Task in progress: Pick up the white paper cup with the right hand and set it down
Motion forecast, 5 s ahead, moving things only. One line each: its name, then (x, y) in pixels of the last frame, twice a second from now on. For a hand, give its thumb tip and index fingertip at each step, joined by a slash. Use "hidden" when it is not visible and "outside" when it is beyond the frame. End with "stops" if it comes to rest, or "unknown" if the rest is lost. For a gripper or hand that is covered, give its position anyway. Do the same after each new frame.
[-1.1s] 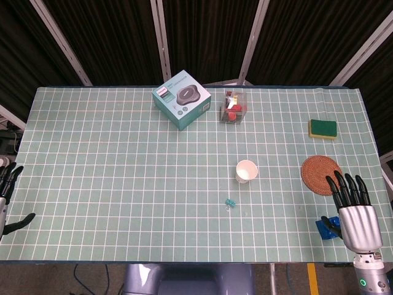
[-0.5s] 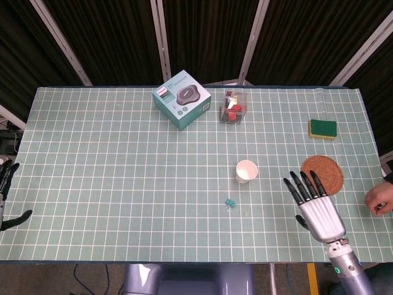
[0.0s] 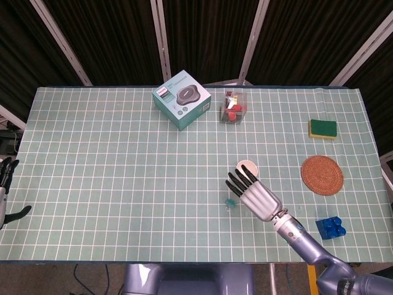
white paper cup: (246, 171) (246, 171) (248, 170) (251, 171) (250, 173) (240, 178) (240, 179) (243, 166) (243, 163) (243, 164) (241, 168)
right robot hand: (247, 202)/(226, 181) (257, 192)/(224, 176) (265, 185)/(229, 170) (267, 182)/(232, 168) (260, 184)/(232, 168) (246, 187)/(231, 162) (245, 190)/(230, 166) (246, 188)/(224, 168) (249, 182)/(218, 169) (250, 177)/(221, 162) (245, 178)/(223, 163)

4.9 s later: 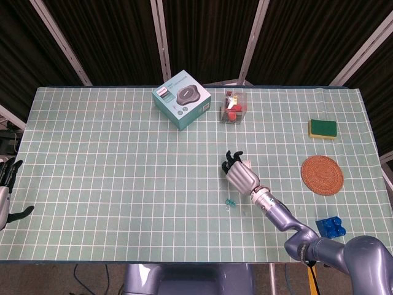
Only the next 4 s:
white paper cup: (241, 168) hidden (223, 183) (219, 193) (218, 193) (221, 196) (226, 201) (229, 201) (230, 201)
right robot hand: (247, 176)/(223, 163) (236, 184)/(219, 163) (227, 193)/(217, 170) (222, 203)/(213, 179) (221, 203)/(212, 179) (225, 206)/(215, 183) (231, 214)/(219, 188) (237, 218)/(226, 187) (272, 217)/(269, 178)

